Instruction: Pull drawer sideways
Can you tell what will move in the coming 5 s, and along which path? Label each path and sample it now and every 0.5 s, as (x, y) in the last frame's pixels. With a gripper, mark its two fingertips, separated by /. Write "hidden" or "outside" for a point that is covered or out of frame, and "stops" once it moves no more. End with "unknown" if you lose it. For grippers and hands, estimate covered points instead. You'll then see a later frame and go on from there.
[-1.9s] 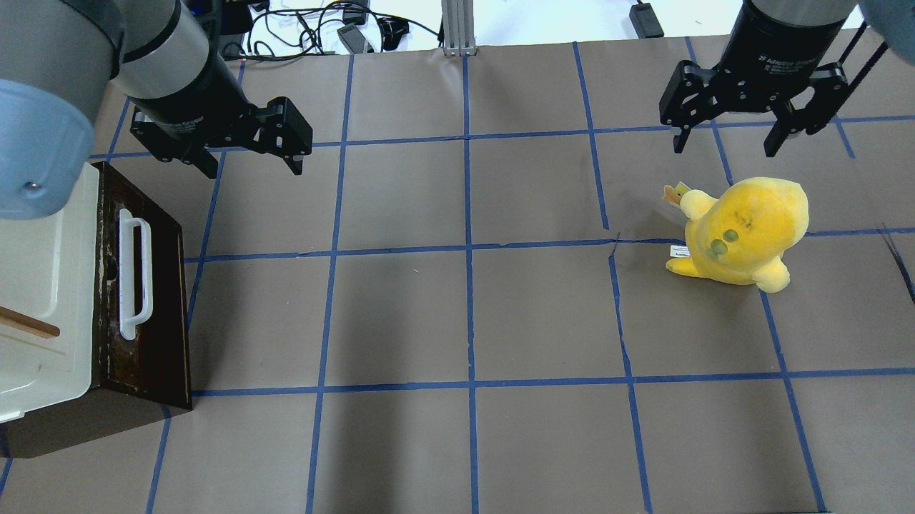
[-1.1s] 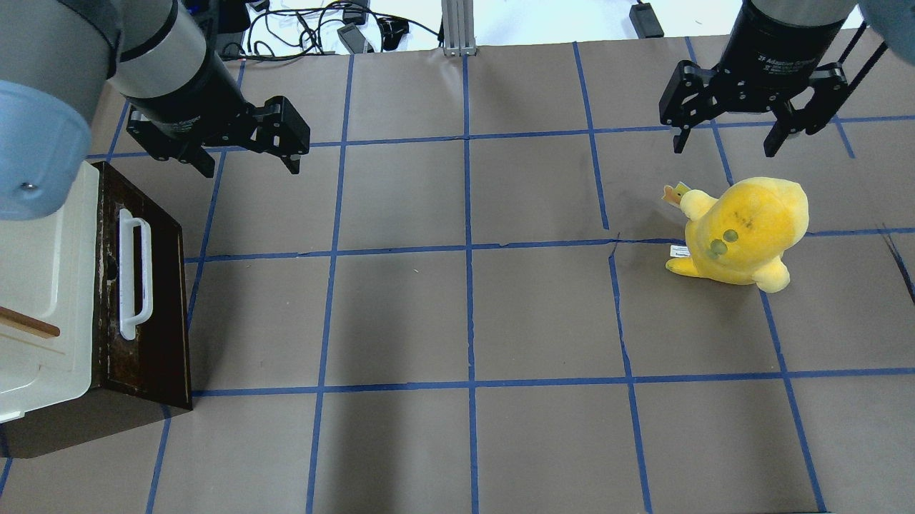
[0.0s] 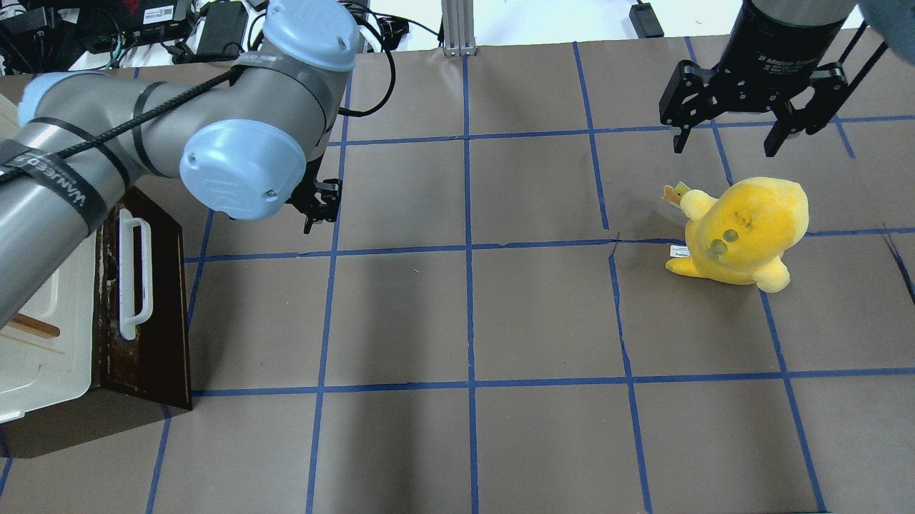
robot's left gripper: (237, 214)/(304, 226) (211, 228)/(268, 256) (184, 225)/(229, 263) (144, 228)/(187, 268) (125, 232)/(167, 272) (125, 237)/(160, 271) (132, 249)/(147, 263) (132, 248)/(145, 261) (134, 246)/(147, 259) (136, 245)/(149, 258) (146, 243)/(159, 256)

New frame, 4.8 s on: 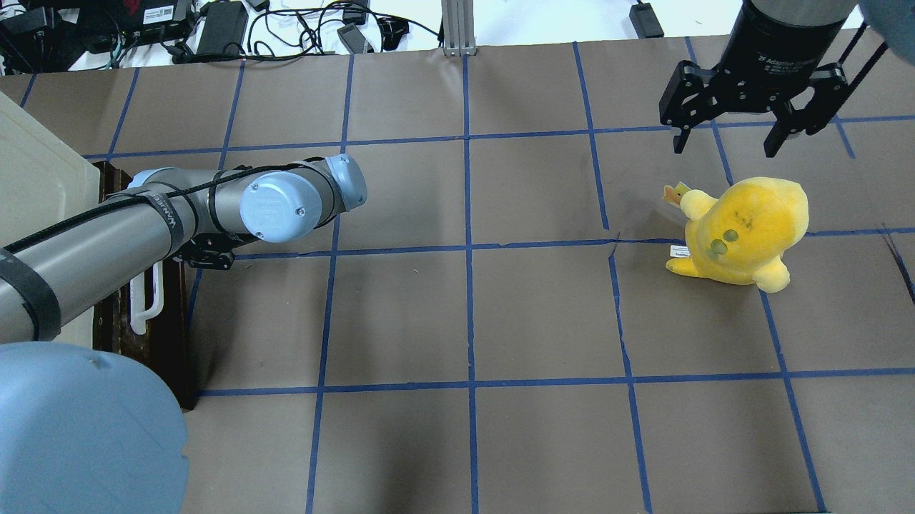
dark wooden drawer with white handle: (110, 276) (118, 275) (126, 275) (133, 274) (141, 274) (145, 274) stops
robot's left gripper: (143, 243)/(156, 257) (149, 242)/(162, 255) (161, 239)/(173, 253) (169, 237)/(181, 251) (177, 235)/(188, 249) (183, 234)/(194, 248) (190, 233)/(201, 247) (190, 230)/(201, 245) (184, 209)/(221, 253) (215, 209)/(274, 238) (254, 203)/(328, 216)

